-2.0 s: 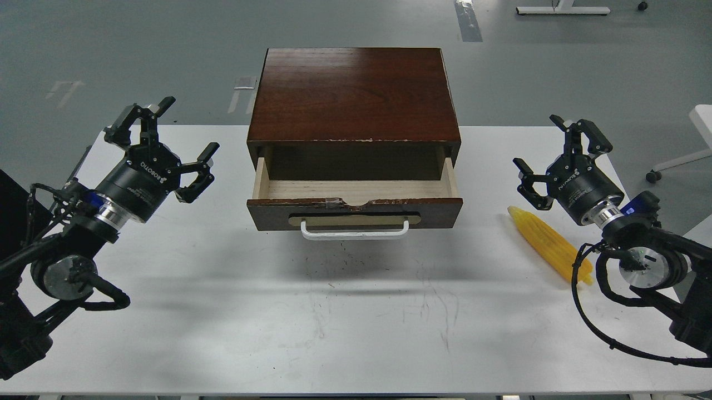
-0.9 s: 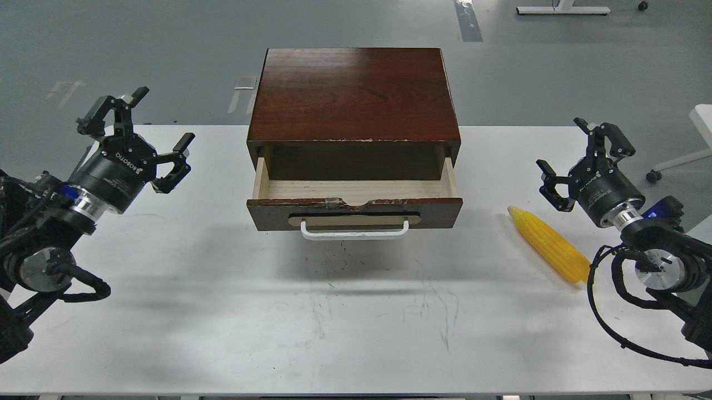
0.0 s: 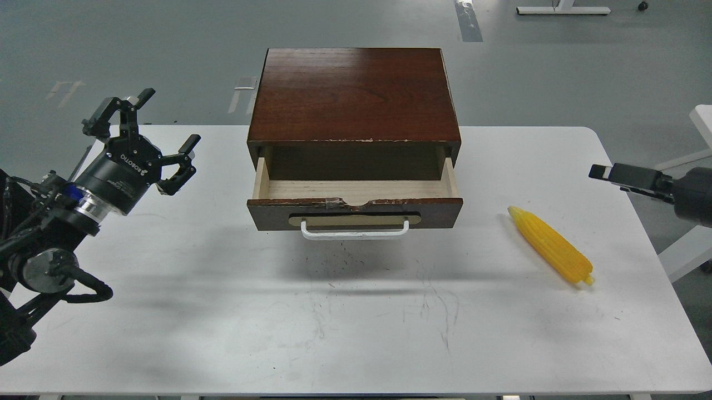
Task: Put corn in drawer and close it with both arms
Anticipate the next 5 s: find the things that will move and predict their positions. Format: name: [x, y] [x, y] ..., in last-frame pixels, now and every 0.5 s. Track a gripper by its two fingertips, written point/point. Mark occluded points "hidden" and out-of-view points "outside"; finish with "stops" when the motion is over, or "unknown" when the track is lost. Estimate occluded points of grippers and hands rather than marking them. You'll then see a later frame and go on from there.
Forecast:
yellow corn cob: [551, 244] [551, 244] [550, 245] [551, 194] [498, 142] [410, 154] [347, 165] [352, 173] [355, 187] stops
robot's left gripper: [150, 91]/[194, 132] [151, 91]/[195, 133] [148, 90]/[192, 132] [146, 87]/[190, 129] [146, 86]/[191, 128] [144, 81]/[189, 124] [135, 79]/[180, 123] [133, 78]/[179, 121] [130, 76]/[176, 120] [125, 74]/[171, 119] [131, 76]/[176, 121]
robot's right gripper: [596, 182]/[627, 193] [556, 234]/[590, 230] [544, 249]/[559, 246] [551, 211]/[556, 210] [483, 90]/[488, 87] [370, 141]/[373, 136] [362, 169]/[365, 159] [363, 178]/[370, 152] [364, 185]/[374, 146] [362, 113]/[392, 80] [497, 33]/[502, 70]

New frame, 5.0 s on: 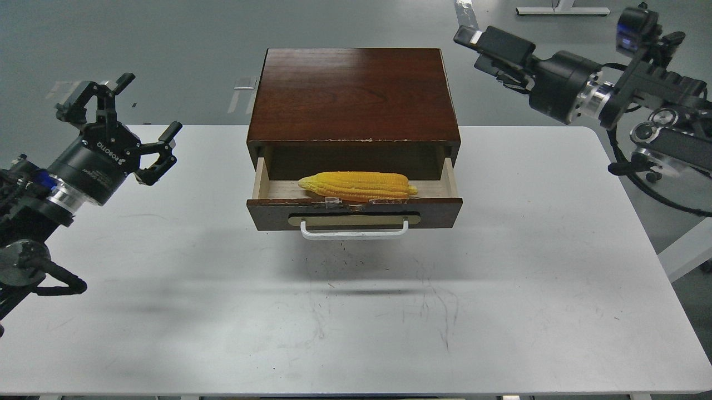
wooden drawer with white handle: [355, 198] [355, 198] [355, 198] [355, 198] [355, 198] [355, 198] [355, 198] [355, 198] [354, 195] [352, 188] [352, 180]
robot's left gripper: [131, 76]/[176, 121] [138, 82]/[180, 127] [163, 72]/[184, 112] [240, 76]/[240, 76] [301, 192]/[301, 192] [341, 276]/[341, 276] [337, 288]/[337, 288] [338, 260]/[338, 260] [334, 252]/[334, 252] [326, 237]/[326, 237] [325, 199]/[325, 199]
robot's right gripper: [493, 33]/[500, 69] [562, 91]/[539, 132] [554, 109]/[530, 148] [555, 110]/[531, 150] [554, 118]/[531, 157] [554, 122]/[532, 160] [554, 125]/[532, 163] [554, 127]/[531, 166] stops

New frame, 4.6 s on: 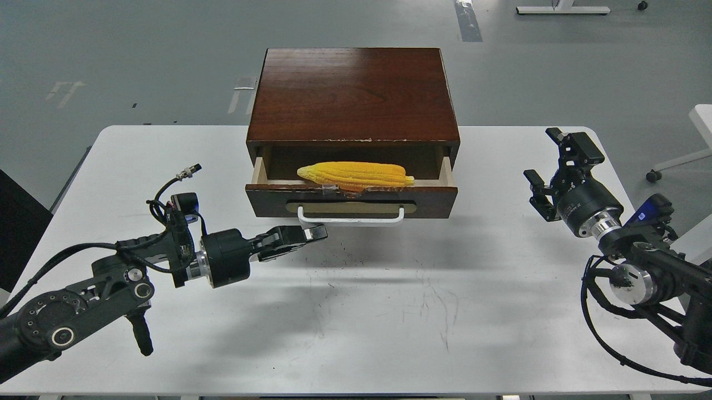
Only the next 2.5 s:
wooden drawer with white handle: [352, 188] [352, 179] [352, 170] [352, 163] stops
robot's left gripper: [325, 232]/[325, 232] [325, 197]/[325, 197] [315, 195]/[315, 195] [317, 186]/[317, 186] stops

